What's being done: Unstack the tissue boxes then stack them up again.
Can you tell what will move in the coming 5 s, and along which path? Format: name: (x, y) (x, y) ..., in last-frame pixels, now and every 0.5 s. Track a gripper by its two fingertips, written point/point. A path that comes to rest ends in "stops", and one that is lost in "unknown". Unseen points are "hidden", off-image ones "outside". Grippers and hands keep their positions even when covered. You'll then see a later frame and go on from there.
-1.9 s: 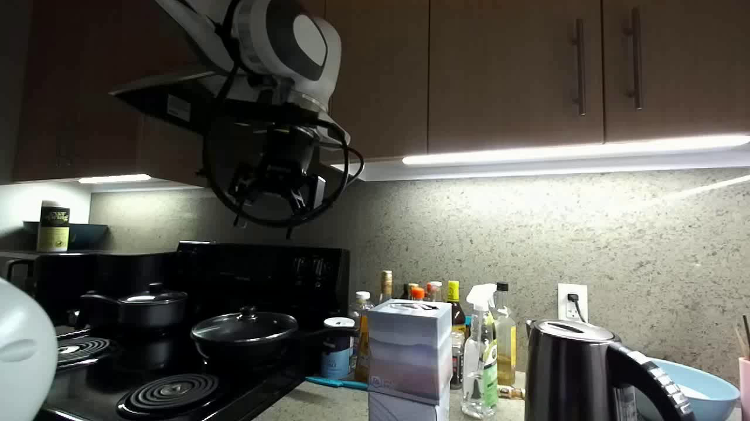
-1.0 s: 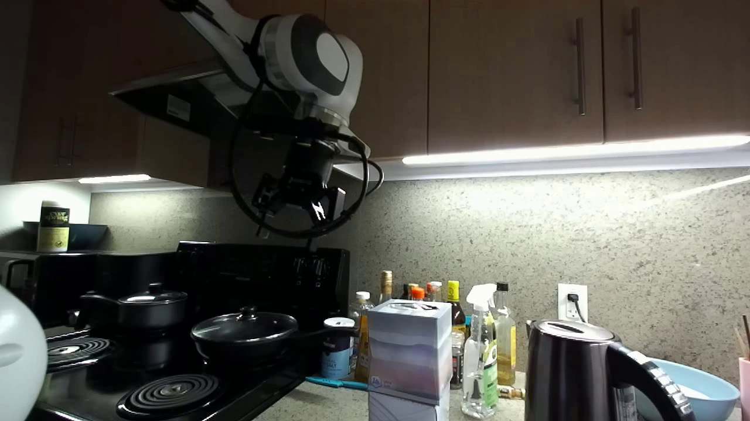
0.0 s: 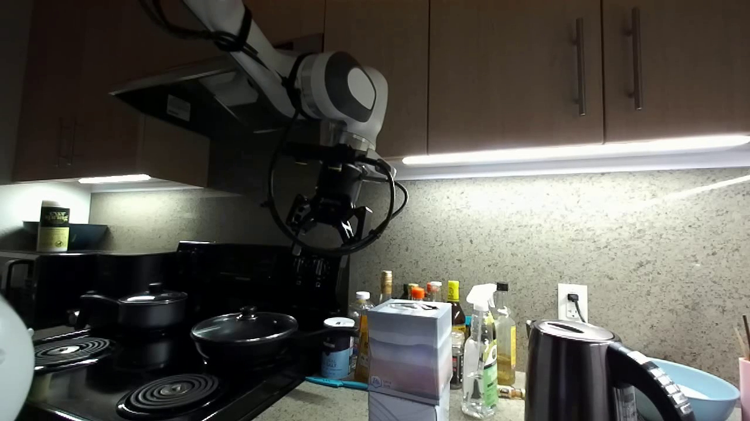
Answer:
blue-gray wave-patterned tissue box: (410, 350) (410, 350) (410, 350) (410, 349) (408, 348) (405, 347) (395, 336) (370, 303) (309, 301) (291, 306) (303, 323)
gripper: (339, 267)/(297, 255) (364, 288)/(323, 278) (395, 290)/(353, 285) (398, 303)/(356, 297) (398, 313)/(356, 307) (391, 313)/(368, 310) (383, 311)/(374, 310) (337, 290)/(336, 290) (276, 281)/(275, 280) (258, 281)/(256, 281) (269, 290)/(267, 290)

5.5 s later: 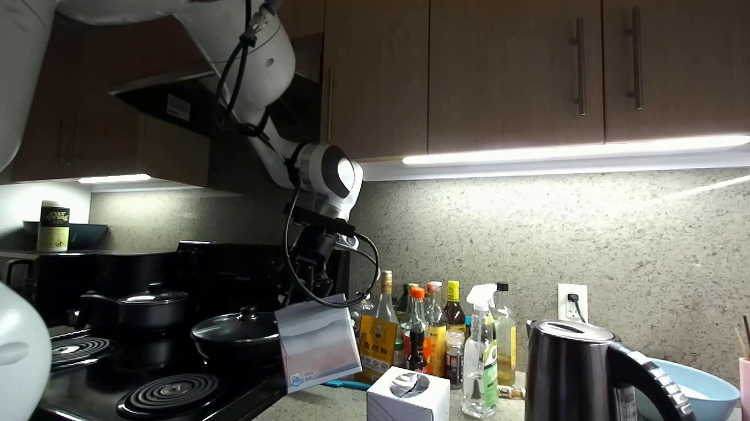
blue-gray wave-patterned tissue box: (318, 343) (318, 354) (325, 380) (332, 392) (331, 397) stops
gripper: (284, 319)/(282, 318) (284, 325)/(282, 324) (294, 360)/(292, 359) (310, 361)/(305, 358) (321, 357)/(300, 344) (330, 346)/(295, 330) (332, 327)/(296, 315) (352, 331)/(313, 318) (352, 331)/(313, 319) (384, 347)/(346, 332) (433, 362)/(393, 344)

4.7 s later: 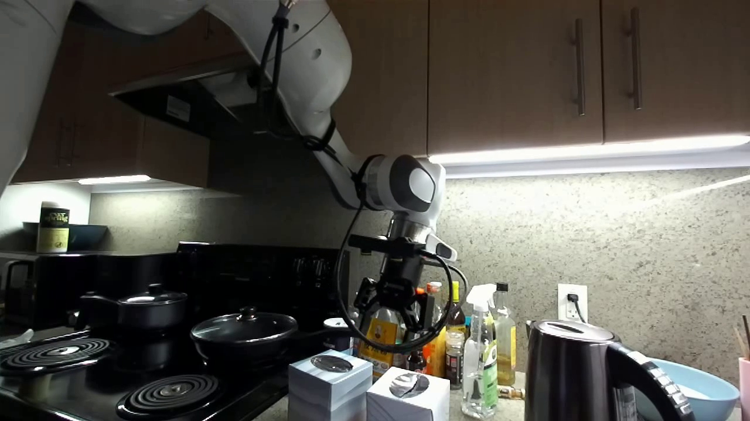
white tissue box: (408, 416) (408, 416) (408, 416) (407, 416) (406, 416) (404, 416) (404, 416) (404, 416) (406, 416) (411, 408) (409, 386)
gripper: (403, 353)/(364, 337) (436, 366)/(396, 346) (427, 366)/(390, 345) (464, 390)/(422, 368) (478, 408)/(434, 388) (468, 397)/(425, 379) (457, 387)/(415, 371) (456, 399)/(412, 382) (443, 411)/(415, 400) (437, 404)/(425, 399) (435, 362)/(425, 358)

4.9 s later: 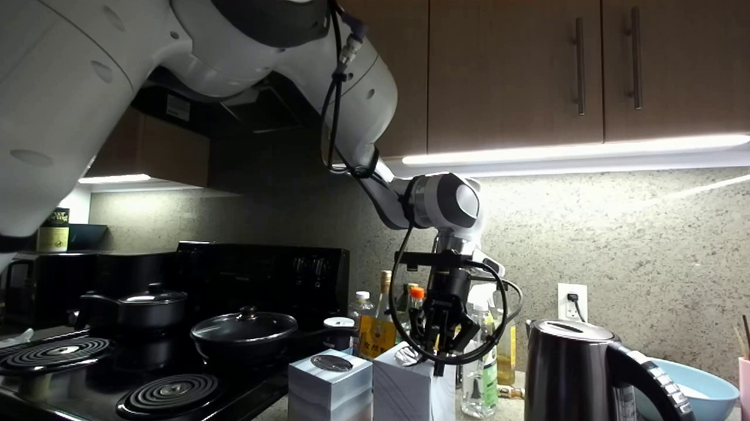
white tissue box: (414, 392) (395, 369) (375, 346) (357, 324) (352, 330) (341, 335) (336, 333) stops
gripper: (438, 377)/(427, 373) (421, 323)/(412, 320) (403, 295)/(394, 294) (373, 297)/(365, 296) (369, 300)/(361, 299) (358, 309)/(351, 308) (355, 308)/(347, 306) (348, 307)/(341, 305) (350, 307)/(339, 305) (359, 307)/(333, 302) (364, 305)/(333, 299)

